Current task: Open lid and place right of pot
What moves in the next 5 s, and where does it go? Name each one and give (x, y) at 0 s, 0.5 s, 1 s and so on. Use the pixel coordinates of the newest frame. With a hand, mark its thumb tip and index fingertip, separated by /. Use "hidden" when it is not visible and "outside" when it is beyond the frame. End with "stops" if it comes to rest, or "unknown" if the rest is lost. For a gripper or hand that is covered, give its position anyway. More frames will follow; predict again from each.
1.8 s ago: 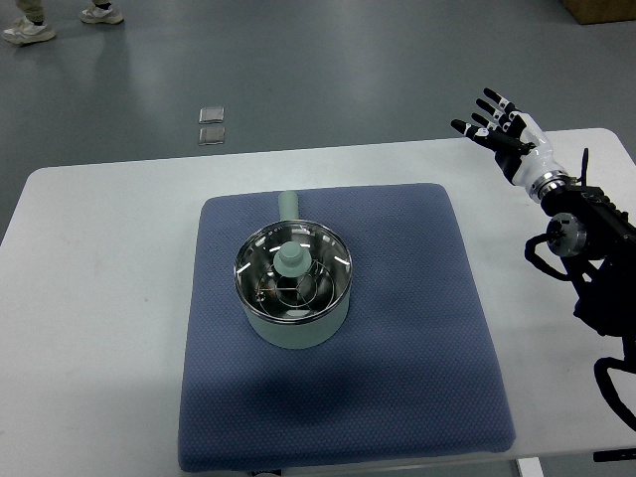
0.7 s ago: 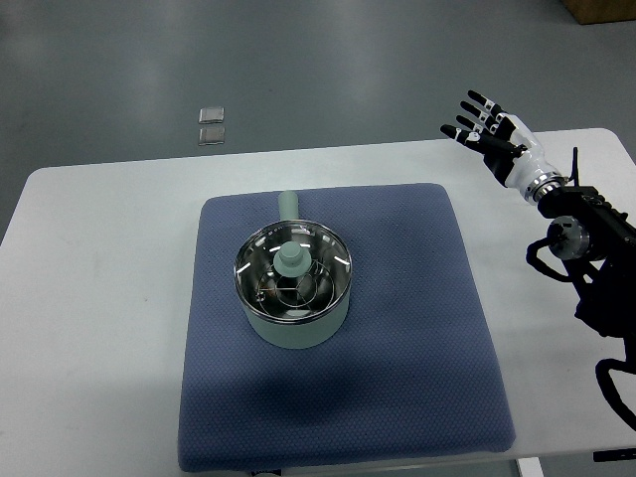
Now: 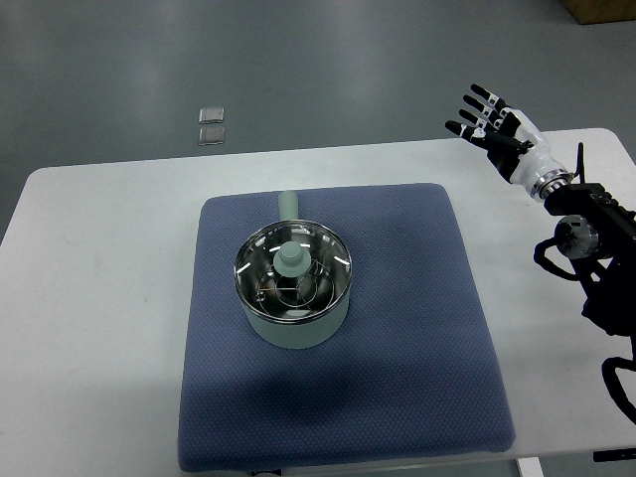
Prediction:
white and black robot hand: (447, 124)/(473, 86) (455, 109)/(481, 68) (416, 150)/(407, 92) (376, 190)/(333, 116) (346, 219)/(279, 153) (321, 241)/(238, 200) (302, 257)/(232, 237) (311, 256)/(250, 245) (310, 262)/(255, 253) (314, 258)/(264, 252) (315, 256)/(270, 252)

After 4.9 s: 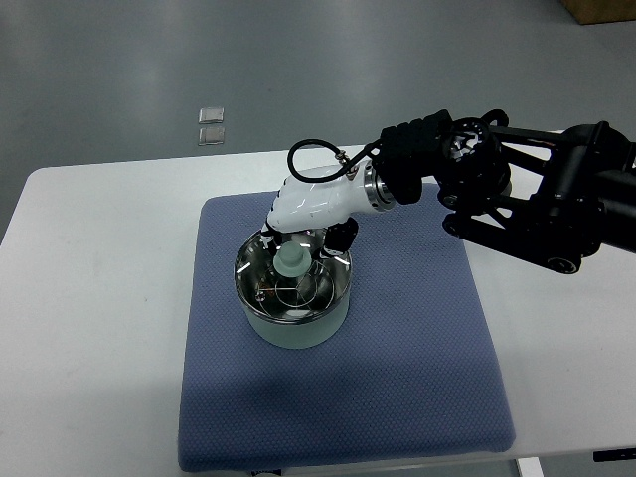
glass lid with green knob: (293, 270) (293, 270) (293, 270) (293, 270) (293, 270) (289, 260) (319, 228) (366, 228) (396, 244) (399, 258) (397, 259)
white and black robot hand: (317, 255)/(270, 251) (310, 259)/(269, 256) (302, 262)/(267, 260) (303, 261)/(272, 260) (304, 259)/(275, 260) (301, 249)/(272, 249) (331, 216)/(302, 214) (377, 218)/(351, 213) (406, 234)/(383, 230) (416, 251)/(377, 233) (417, 209)/(372, 159)

